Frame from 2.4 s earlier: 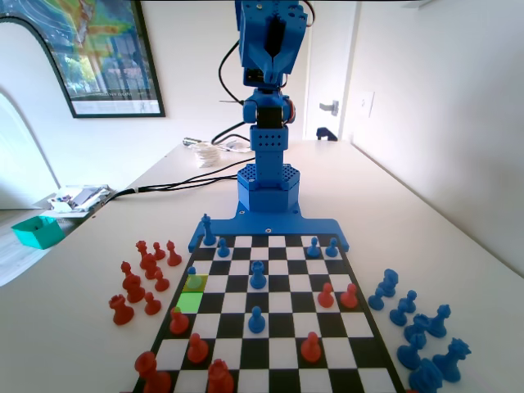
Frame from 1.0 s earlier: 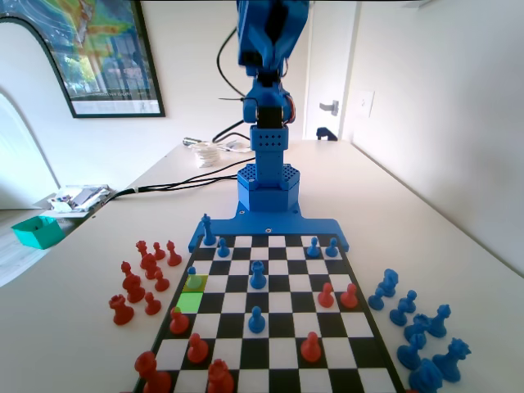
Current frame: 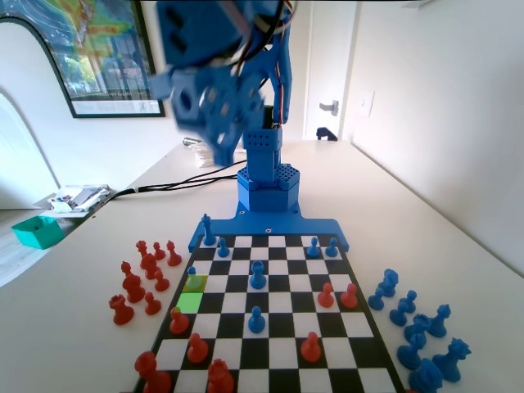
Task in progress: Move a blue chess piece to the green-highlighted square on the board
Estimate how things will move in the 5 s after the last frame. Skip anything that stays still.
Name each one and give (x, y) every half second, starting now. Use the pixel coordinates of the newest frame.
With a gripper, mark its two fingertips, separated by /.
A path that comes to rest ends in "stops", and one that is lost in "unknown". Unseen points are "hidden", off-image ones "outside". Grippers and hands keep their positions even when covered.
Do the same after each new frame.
gripper: (230, 178)/(232, 177) (223, 240)/(230, 235) (214, 269)/(225, 262) (192, 275)/(204, 267) (181, 289)/(194, 281) (184, 292)/(196, 284) (185, 291)/(196, 284) (189, 294)/(200, 286) (194, 298)/(205, 290) (191, 301)/(193, 300) (185, 295)/(187, 294)

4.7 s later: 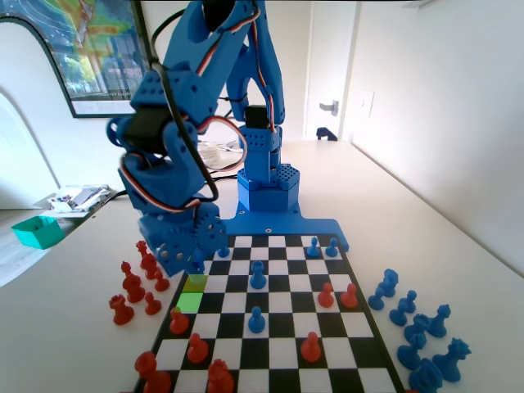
blue pawn: (196, 274) (185, 286) (183, 294) (186, 296) stops
gripper: (192, 296)/(194, 294) (184, 306)/(186, 304) (177, 315)/(180, 313) (179, 319)/(182, 317) (182, 320)/(195, 312) (185, 305)/(203, 292) (188, 241)/(188, 240) (205, 145)/(205, 145) (239, 90)/(239, 90) (255, 109)/(255, 109) (258, 107)/(258, 107)

